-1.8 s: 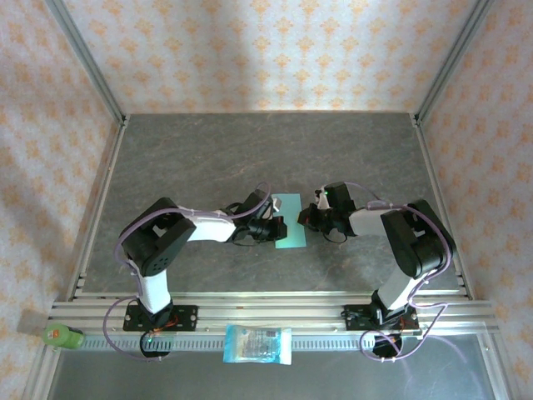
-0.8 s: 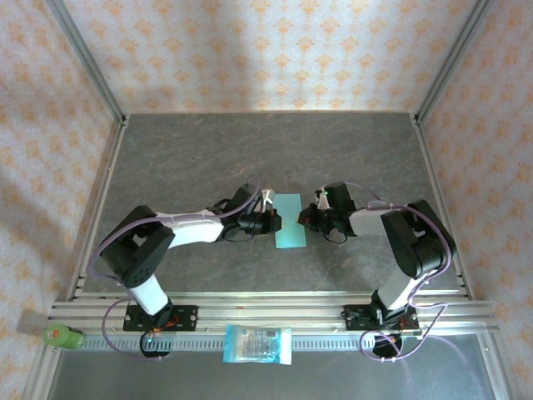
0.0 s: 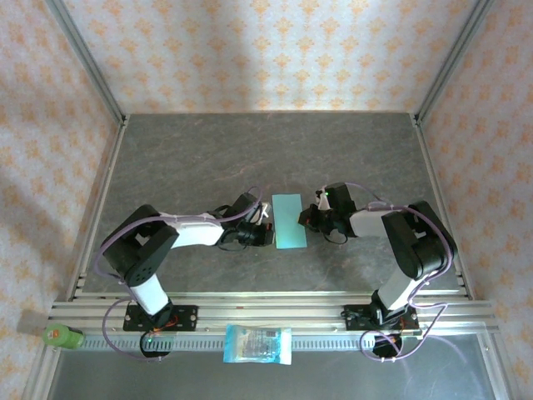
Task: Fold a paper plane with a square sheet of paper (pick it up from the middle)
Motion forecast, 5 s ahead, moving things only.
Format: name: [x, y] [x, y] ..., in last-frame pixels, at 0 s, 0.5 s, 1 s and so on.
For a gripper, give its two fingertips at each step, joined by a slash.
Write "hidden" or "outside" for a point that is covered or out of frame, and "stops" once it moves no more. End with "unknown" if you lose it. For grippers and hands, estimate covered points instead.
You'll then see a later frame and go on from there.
robot's left gripper: [272, 239]/[272, 239] [287, 224]/[287, 224] [276, 238]/[276, 238] [271, 215]/[271, 215] [281, 193]/[282, 193] [283, 199]/[284, 198] [283, 199]/[284, 199] [283, 199]/[284, 199] [284, 199]/[285, 199] [284, 200]/[285, 199] [286, 188]/[293, 187]
robot's right gripper: [299, 222]/[299, 222] [299, 222]/[299, 222] [299, 223]/[299, 223] [296, 217]/[300, 219] [305, 230]/[313, 236] [304, 236]/[312, 243] [300, 239]/[307, 244] [298, 229]/[302, 233] [297, 226]/[301, 229] [301, 223]/[302, 224] [301, 221]/[301, 221]

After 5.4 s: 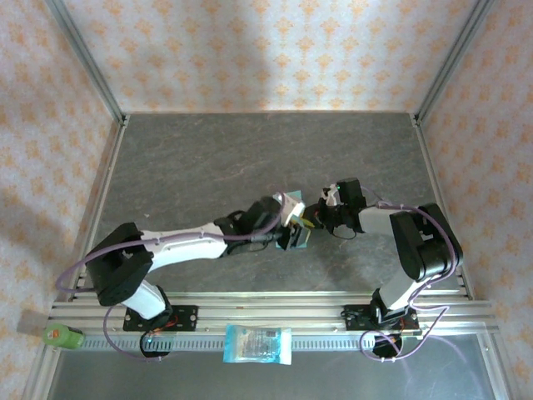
robot's left gripper: [297, 224]/[307, 230] [299, 233]/[310, 246] [295, 227]/[305, 241] [294, 230]/[299, 238] [297, 233]/[298, 234] [299, 222]/[299, 222] [306, 219]/[306, 219] [306, 219]/[307, 219] [301, 221]/[302, 222] [296, 221]/[296, 221] [293, 222]/[294, 222]
robot's right gripper: [300, 218]/[300, 218] [300, 218]/[300, 218] [300, 218]/[300, 218] [300, 218]/[300, 218] [307, 212]/[312, 216] [328, 207]/[334, 212] [316, 227]/[317, 227] [308, 227]/[308, 227] stops

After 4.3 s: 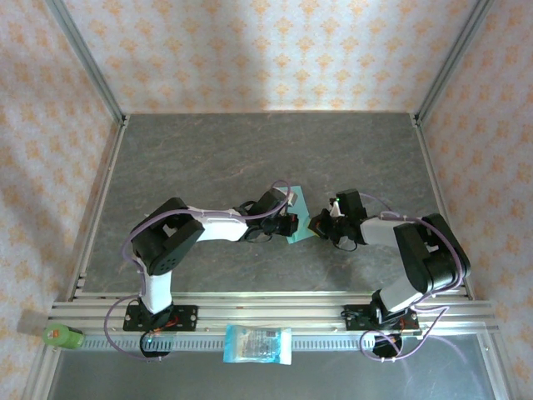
robot's left gripper: [296, 224]/[296, 224] [295, 220]/[295, 221] [293, 222]/[293, 222] [291, 221]/[291, 221] [287, 221]/[288, 221] stops
robot's right gripper: [309, 228]/[309, 228] [309, 228]/[309, 228] [309, 228]/[309, 228] [309, 228]/[309, 228] [309, 228]/[309, 228] [309, 228]/[309, 228] [309, 228]/[309, 228] [309, 228]/[309, 228] [309, 228]/[309, 228] [309, 229]/[309, 229] [300, 216]/[300, 216]

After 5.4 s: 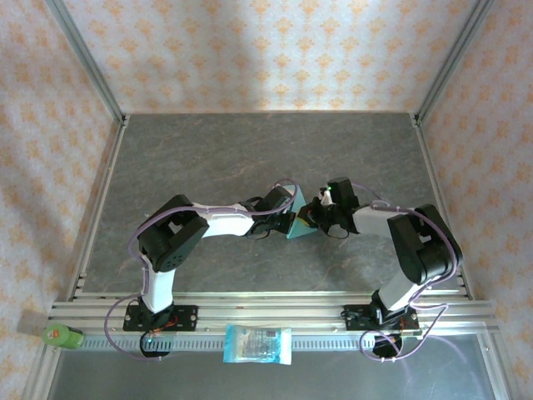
robot's left gripper: [287, 219]/[287, 219] [287, 219]/[287, 219] [287, 219]/[288, 219] [287, 219]/[288, 219] [287, 219]/[288, 219] [288, 219]/[288, 219] [288, 219]/[288, 219] [288, 219]/[288, 219] [283, 213]/[289, 214] [299, 226]/[299, 226] [298, 226]/[299, 226]
robot's right gripper: [297, 217]/[297, 217] [295, 219]/[295, 219] [297, 220]/[297, 220] [300, 216]/[300, 216] [301, 210]/[301, 210] [307, 208]/[307, 208] [298, 206]/[298, 206] [298, 219]/[298, 219] stops

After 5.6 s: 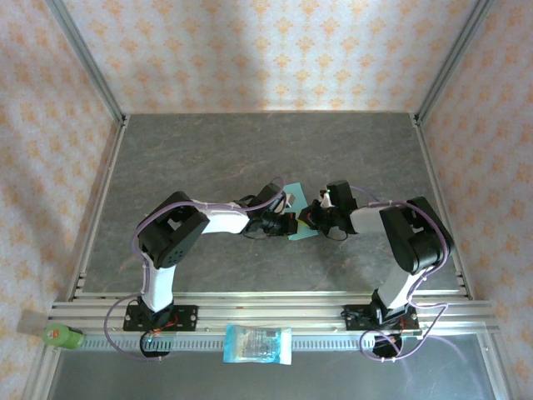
light blue folded paper: [296, 212] [295, 212] [295, 213] [295, 213] [295, 213] [295, 213] [298, 216] [303, 219] stops
robot's left gripper: [296, 230]/[297, 230] [294, 233]/[294, 233] [290, 237]/[290, 237] [288, 240]/[288, 240] [295, 231]/[295, 231] [292, 241]/[293, 241] [287, 222]/[287, 222] [305, 228]/[305, 228] [300, 234]/[301, 234] [303, 230]/[304, 230] [301, 236]/[301, 236]

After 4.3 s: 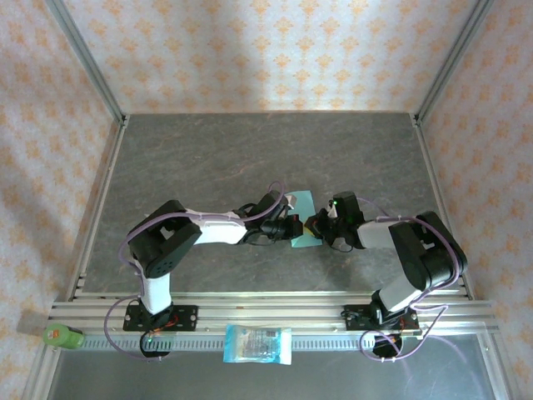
robot's left gripper: [302, 230]/[303, 230] [301, 236]/[301, 236] [299, 237]/[300, 237] [297, 239]/[298, 239] [293, 245]/[293, 245] [304, 237]/[304, 237] [294, 249]/[294, 249] [299, 237]/[299, 237] stops
robot's right gripper: [304, 227]/[304, 227] [304, 227]/[304, 227] [301, 220]/[301, 220] [302, 226]/[302, 226] [302, 226]/[302, 226] [302, 226]/[302, 226] [303, 226]/[303, 226] [303, 225]/[303, 225] [305, 225]/[305, 225] [301, 228]/[301, 228] [314, 219]/[314, 219]

